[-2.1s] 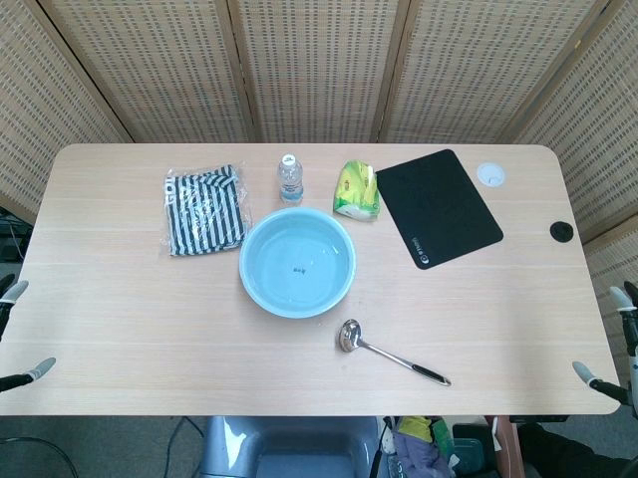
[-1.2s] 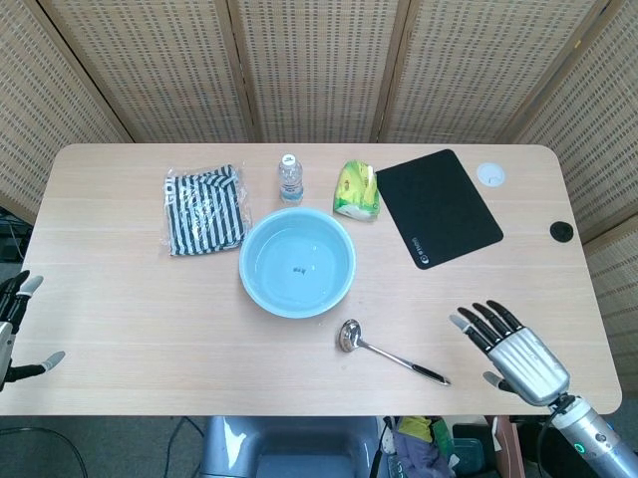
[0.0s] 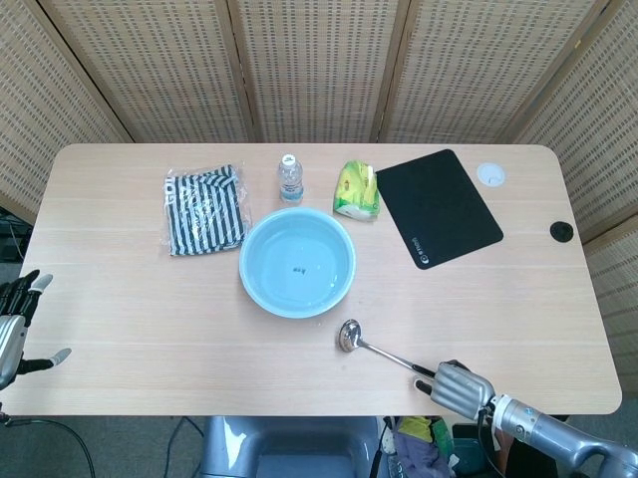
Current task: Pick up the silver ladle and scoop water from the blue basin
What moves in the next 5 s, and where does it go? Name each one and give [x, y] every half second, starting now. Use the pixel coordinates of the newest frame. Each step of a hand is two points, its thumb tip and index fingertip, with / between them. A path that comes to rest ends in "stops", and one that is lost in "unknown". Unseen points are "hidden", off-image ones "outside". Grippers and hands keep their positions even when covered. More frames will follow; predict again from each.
silver ladle: [389, 355] [389, 351] [391, 341] stops
right robot hand: [416, 379]/[439, 372] [427, 371]/[446, 367] [438, 345]/[452, 343] [439, 337]/[446, 332] [456, 350]/[431, 311] [430, 351]/[417, 322] [421, 346]/[411, 323] [427, 343]/[419, 320] [424, 340]/[418, 322] [426, 338]/[422, 327] [426, 338]/[421, 327]

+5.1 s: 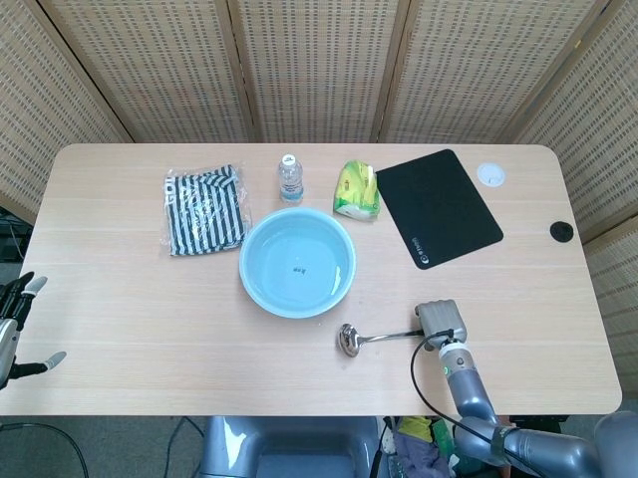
silver ladle: [390, 337] [393, 339] [399, 337] [408, 325] [406, 297] [369, 263] [329, 249] [323, 236] [327, 229] [333, 248] [332, 262]
left robot hand: [66, 353]/[47, 278] [66, 353]/[47, 278] [67, 353]/[48, 278] [69, 354]/[50, 278] [70, 352]/[53, 277] [70, 346]/[53, 271] [68, 342]/[48, 267] stops
right robot hand: [426, 339]/[421, 327] [430, 340]/[424, 329] [437, 335]/[433, 325] [450, 322]/[447, 312] [452, 293]/[449, 282] [411, 259]/[407, 248] [360, 245]/[354, 235] [343, 234]/[338, 223] [338, 228]/[333, 219] [338, 244]/[332, 234] [343, 256]/[338, 245]

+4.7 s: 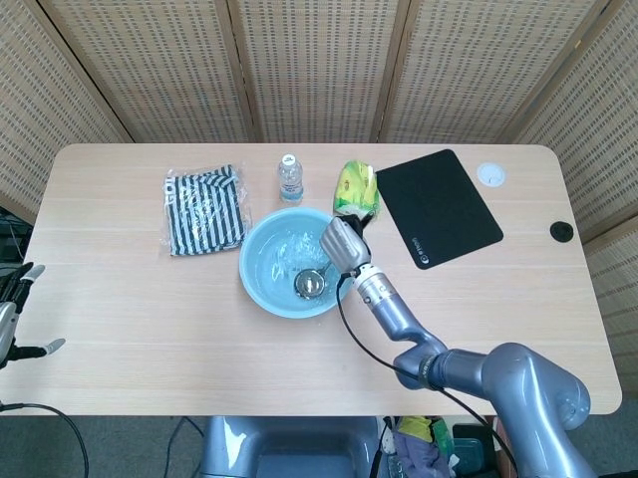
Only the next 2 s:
silver ladle: [331, 261] [332, 262] [334, 252] [332, 245] [331, 241]
right robot hand: [339, 253]/[334, 242] [347, 259]/[341, 248] [355, 253]/[349, 242] [354, 246]/[349, 235] [354, 242]/[349, 231]

